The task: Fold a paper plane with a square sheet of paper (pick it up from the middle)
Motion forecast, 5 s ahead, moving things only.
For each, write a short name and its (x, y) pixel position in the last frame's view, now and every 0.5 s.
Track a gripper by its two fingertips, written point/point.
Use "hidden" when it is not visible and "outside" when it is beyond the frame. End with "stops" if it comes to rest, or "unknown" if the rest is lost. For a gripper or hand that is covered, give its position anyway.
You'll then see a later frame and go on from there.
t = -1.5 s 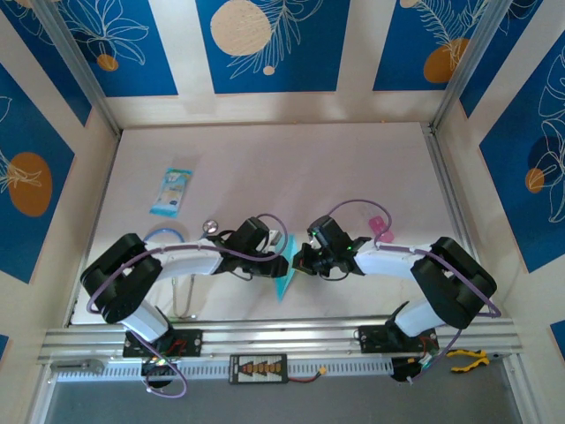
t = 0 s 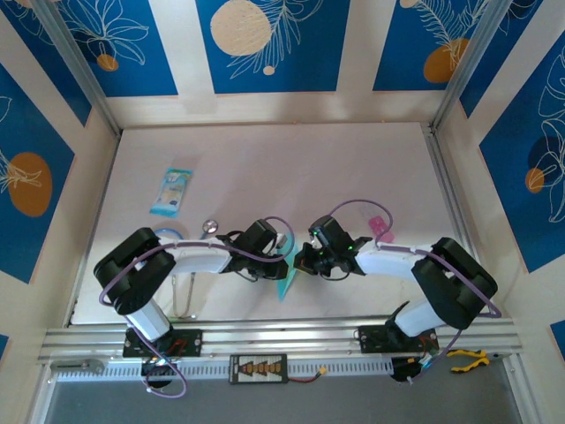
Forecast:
light blue paper plane: (286, 266) (278, 261) (271, 257) (270, 255) (272, 252) (277, 246) (279, 242) (277, 241) stops
robot's left gripper: (283, 274)/(286, 275) (270, 266)/(271, 266) (262, 264)/(264, 265) (262, 265)/(265, 266) (266, 263)/(269, 264) (272, 255)/(279, 255) (271, 252)/(280, 252) (270, 251)/(282, 251) (265, 242)/(281, 242) (233, 224)/(254, 223) (135, 221)/(168, 210)
robot's right gripper: (296, 265)/(296, 265) (304, 257)/(310, 260) (313, 259)/(322, 265) (312, 260)/(321, 265) (313, 259)/(322, 264) (320, 253)/(328, 258) (325, 250)/(333, 256) (328, 250)/(336, 256) (333, 236)/(342, 242) (346, 219)/(358, 225) (355, 202)/(374, 201)

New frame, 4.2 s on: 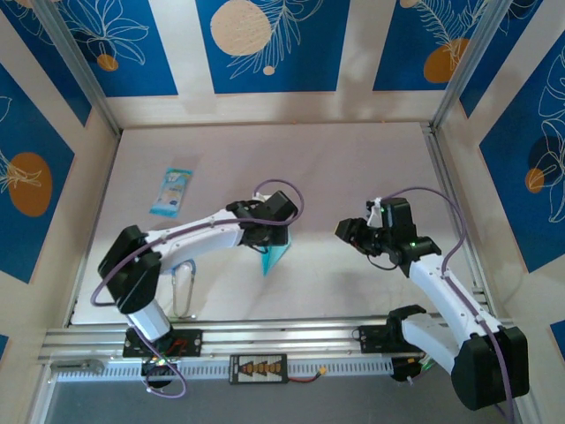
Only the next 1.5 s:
robot's left gripper: (263, 235)/(279, 235) (181, 214)/(213, 209) (144, 216)/(176, 211) (160, 205)/(191, 204)
robot's right gripper: (337, 230)/(346, 236) (358, 204)/(376, 208) (350, 205)/(367, 201) (359, 197)/(387, 197)

